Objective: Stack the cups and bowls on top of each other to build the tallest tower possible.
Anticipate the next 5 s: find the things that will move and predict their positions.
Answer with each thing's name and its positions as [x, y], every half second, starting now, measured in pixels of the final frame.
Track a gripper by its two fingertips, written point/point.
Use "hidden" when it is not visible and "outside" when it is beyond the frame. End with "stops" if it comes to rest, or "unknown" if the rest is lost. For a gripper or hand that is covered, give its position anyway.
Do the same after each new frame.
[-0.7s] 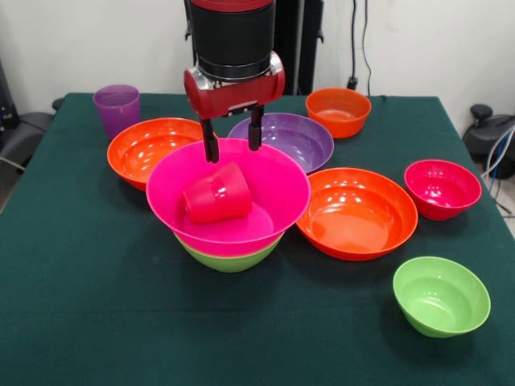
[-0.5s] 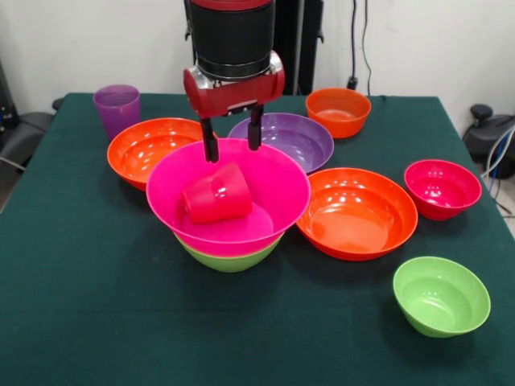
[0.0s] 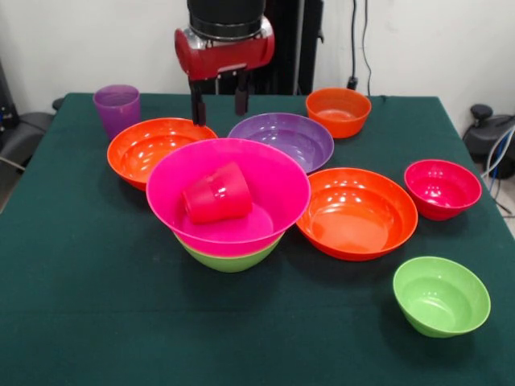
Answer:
robot gripper: [200, 125]/[241, 114] [198, 110]/[235, 100] [199, 106]/[234, 97] [201, 112]/[236, 101] [161, 94]/[200, 85] [105, 61]/[145, 56] [122, 60]/[160, 55] [153, 54]/[190, 48] [149, 44]/[189, 39] [150, 41]/[193, 37] [176, 51]/[218, 45]

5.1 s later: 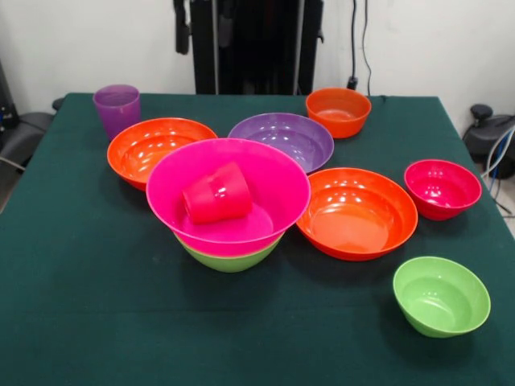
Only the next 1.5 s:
robot gripper: [182, 53]/[224, 47] [234, 82]/[270, 71] [251, 101]/[286, 90] [224, 111]/[263, 101]

